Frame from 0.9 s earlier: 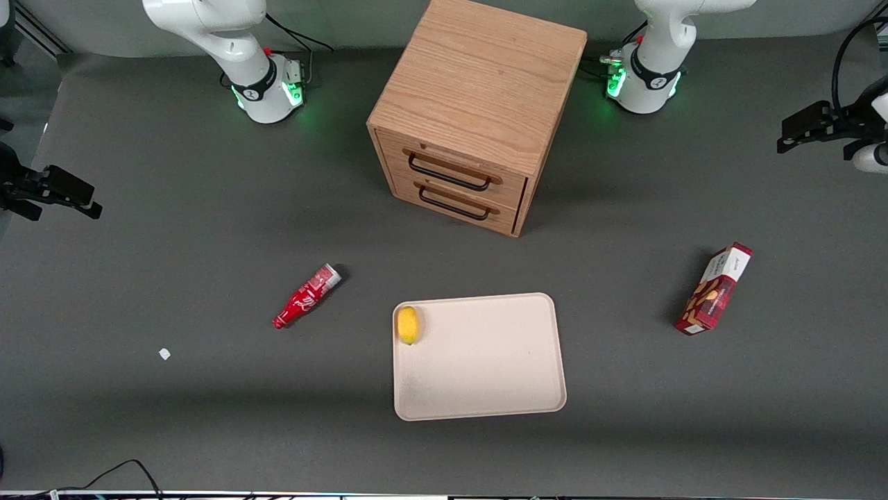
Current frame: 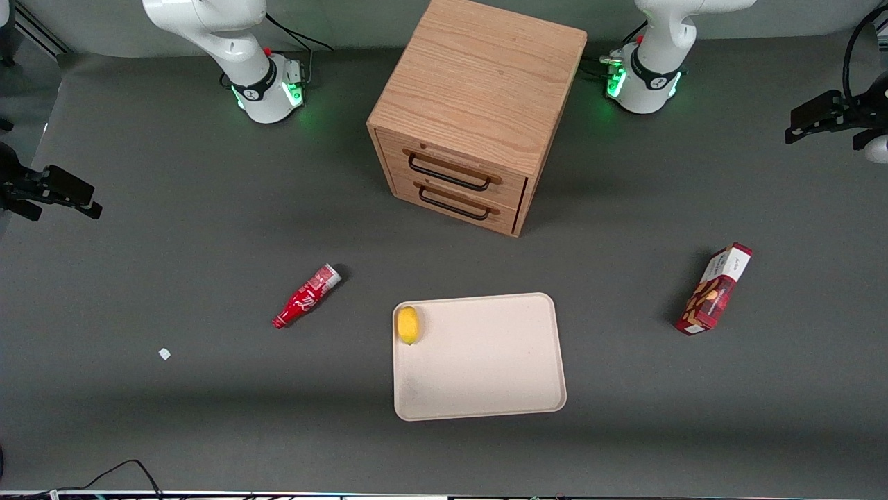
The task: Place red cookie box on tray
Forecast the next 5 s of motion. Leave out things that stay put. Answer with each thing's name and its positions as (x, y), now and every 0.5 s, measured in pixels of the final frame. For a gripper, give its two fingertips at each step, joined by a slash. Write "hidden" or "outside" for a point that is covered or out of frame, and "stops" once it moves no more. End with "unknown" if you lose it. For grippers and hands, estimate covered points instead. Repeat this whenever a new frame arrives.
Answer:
red cookie box: (716, 289) (716, 289) (716, 289) (716, 289) (716, 289) (716, 289) (720, 291) (752, 257) (729, 237) (646, 271) (578, 310)
gripper: (787, 138)/(851, 143) (812, 145)/(883, 152) (805, 191)/(862, 211) (729, 255)/(771, 274) (711, 277)/(750, 295) (703, 285)/(724, 295) (712, 291)/(720, 295) (747, 271)/(756, 274) (735, 213)/(746, 214) (624, 244)/(634, 243) (572, 315)/(581, 314)

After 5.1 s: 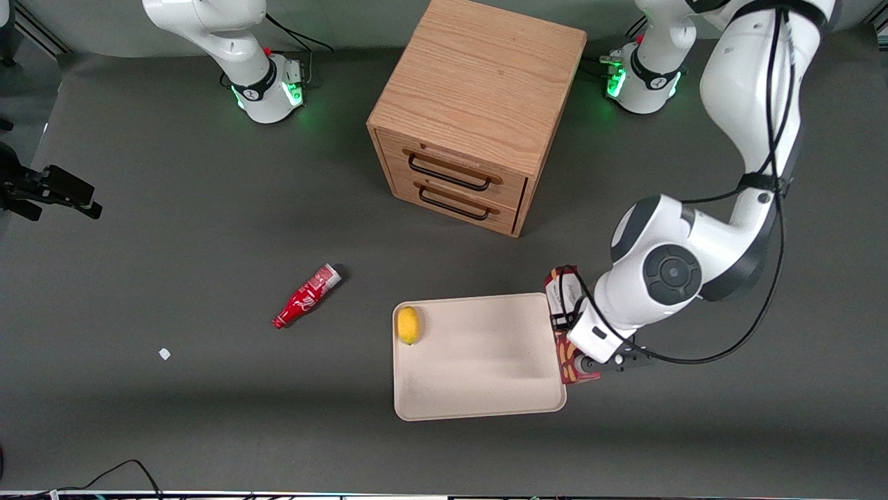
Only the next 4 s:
red cookie box: (572, 325) (561, 343) (554, 346) stops
gripper: (567, 328)/(576, 326) (556, 347)/(565, 346) (549, 349)/(557, 348) (538, 349)/(565, 345) (547, 331)/(591, 323) (673, 246)/(730, 242) (787, 177)/(848, 180) (769, 159)/(827, 161) (780, 155)/(841, 157)

